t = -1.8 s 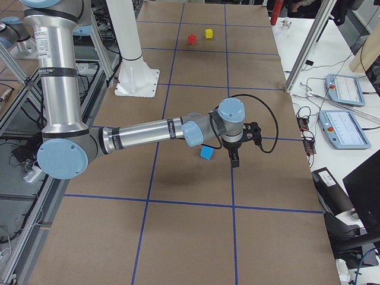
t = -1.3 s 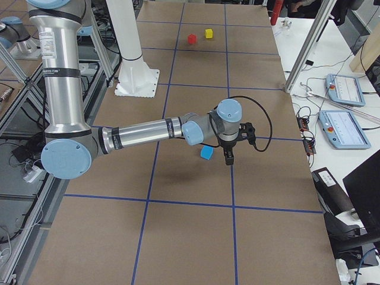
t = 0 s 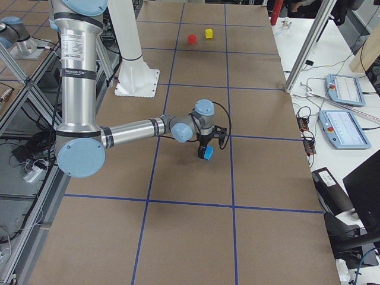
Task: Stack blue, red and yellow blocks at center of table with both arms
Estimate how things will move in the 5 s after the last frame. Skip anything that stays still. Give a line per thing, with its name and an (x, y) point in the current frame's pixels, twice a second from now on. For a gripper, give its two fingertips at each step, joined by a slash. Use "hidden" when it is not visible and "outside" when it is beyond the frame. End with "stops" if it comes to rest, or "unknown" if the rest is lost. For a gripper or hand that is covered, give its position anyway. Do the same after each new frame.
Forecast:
blue block: (207, 153) (207, 153) (209, 147) (213, 127) (218, 108) (215, 88) (213, 82) (211, 83) stops
robot's left gripper: outside outside outside outside outside outside outside outside outside outside (214, 2)/(215, 7)
robot's right gripper: (206, 144)/(202, 157) (209, 143)/(203, 156) (208, 145)/(204, 157) (209, 139)/(206, 146) (218, 107)/(215, 113) (215, 81)/(213, 87) (211, 77)/(209, 82) (210, 79)/(209, 84) (208, 80)/(207, 85) (208, 80)/(207, 86) (208, 74)/(207, 83)

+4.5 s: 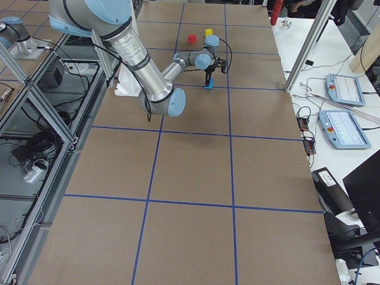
robot's left gripper: outside (214, 2)/(215, 6) (210, 11)/(212, 16) (199, 25)/(200, 30) (191, 33)/(188, 38) (193, 31)/(187, 37) (194, 34)/(188, 39) (194, 34)/(188, 39) (194, 34)/(188, 39) (192, 36)/(189, 39) (198, 39)/(195, 42)
robot's right gripper: (208, 80)/(207, 86) (208, 74)/(207, 83) (209, 76)/(207, 87) (211, 85)/(209, 97) (210, 87)/(209, 99) (209, 89)/(208, 101) (207, 91)/(206, 102) (207, 90)/(206, 102) (207, 90)/(206, 102) (207, 90)/(206, 102) (210, 100)/(209, 113)

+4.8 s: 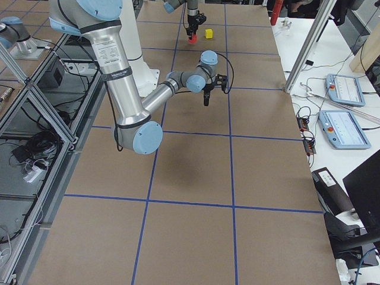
red block: (192, 39) (203, 49) (212, 59) (212, 66) (211, 74) (211, 75) stops
robot's left gripper: (194, 36)/(190, 39) (203, 44)/(201, 48) (213, 56)/(211, 60) (213, 65)/(211, 70) (212, 70)/(210, 75) (211, 72)/(209, 77) stops
robot's right gripper: (207, 93)/(206, 105) (213, 110)/(213, 122) (215, 117)/(215, 130) (214, 120)/(214, 133) (214, 123)/(214, 136) stops

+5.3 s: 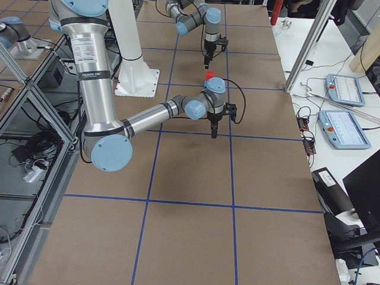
yellow block: hidden hidden hidden (208, 34) (208, 34) (209, 34) (210, 35) (211, 43) (212, 52) (212, 58) (212, 63)
robot's left gripper: (210, 60)/(206, 68) (215, 37)/(210, 44) (211, 23)/(209, 29) (207, 24)/(209, 29) (208, 26)/(210, 31) (207, 30)/(209, 35) (207, 33)/(208, 36) (215, 36)/(216, 39) (214, 48)/(214, 52) (210, 60)/(209, 65) (209, 64)/(208, 69)

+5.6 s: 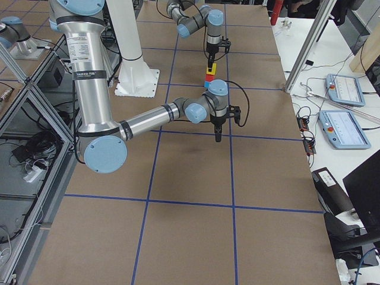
robot's left gripper: (211, 66)/(209, 71) (211, 66)/(210, 71) (211, 66)/(209, 71) (211, 66)/(209, 71) (211, 67)/(209, 72) (211, 67)/(209, 72) (210, 67)/(209, 72) (209, 68)/(208, 73) (210, 65)/(207, 73) (213, 57)/(211, 64) (217, 34)/(213, 40)

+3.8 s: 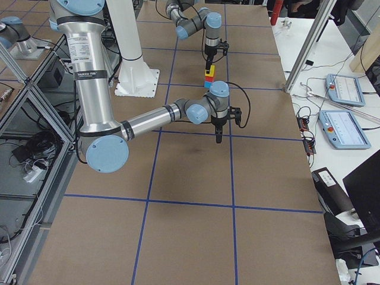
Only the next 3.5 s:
robot's left gripper: (209, 66)/(207, 73) (211, 63)/(208, 71) (216, 44)/(213, 50) (217, 20)/(212, 26) (215, 3)/(213, 8) outside/(215, 1) stops
robot's right gripper: (218, 129)/(218, 142) (218, 129)/(218, 142) (219, 130)/(219, 143) (223, 131)/(223, 146) (221, 137)/(221, 155) (217, 150)/(221, 168) (221, 152)/(225, 170) (222, 152)/(227, 170)

